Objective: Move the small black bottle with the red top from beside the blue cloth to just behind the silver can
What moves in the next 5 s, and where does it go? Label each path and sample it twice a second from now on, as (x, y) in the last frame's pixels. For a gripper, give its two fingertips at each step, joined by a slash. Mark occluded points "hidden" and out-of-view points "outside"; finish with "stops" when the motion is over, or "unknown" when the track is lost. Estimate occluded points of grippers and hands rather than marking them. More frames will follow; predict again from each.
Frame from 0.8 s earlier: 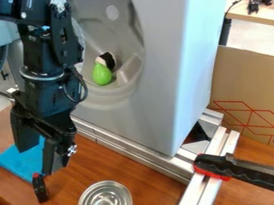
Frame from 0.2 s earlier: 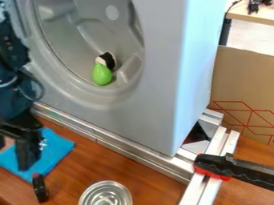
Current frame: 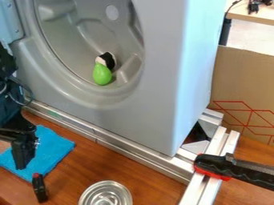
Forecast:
small black bottle with red cap: (40, 188) (40, 188) (40, 188) (40, 188) (40, 188) (62, 169) (85, 150) (95, 149) (96, 158) (98, 167) (101, 169)
black robot gripper: (0, 157)/(20, 169) (8, 161)/(40, 164) (23, 169)/(54, 173) (17, 179)/(48, 185) (26, 185)/(48, 190) (51, 169)/(69, 170) (76, 153)/(90, 150) (88, 153)/(99, 147) (90, 164)/(101, 157) (93, 173)/(102, 165) (96, 175)/(105, 167)

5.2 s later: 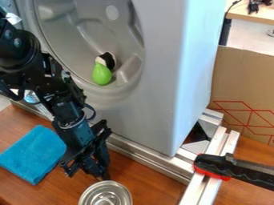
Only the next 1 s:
black robot gripper: (98, 176)/(106, 168) (91, 174)/(107, 155) (82, 165)/(104, 141)

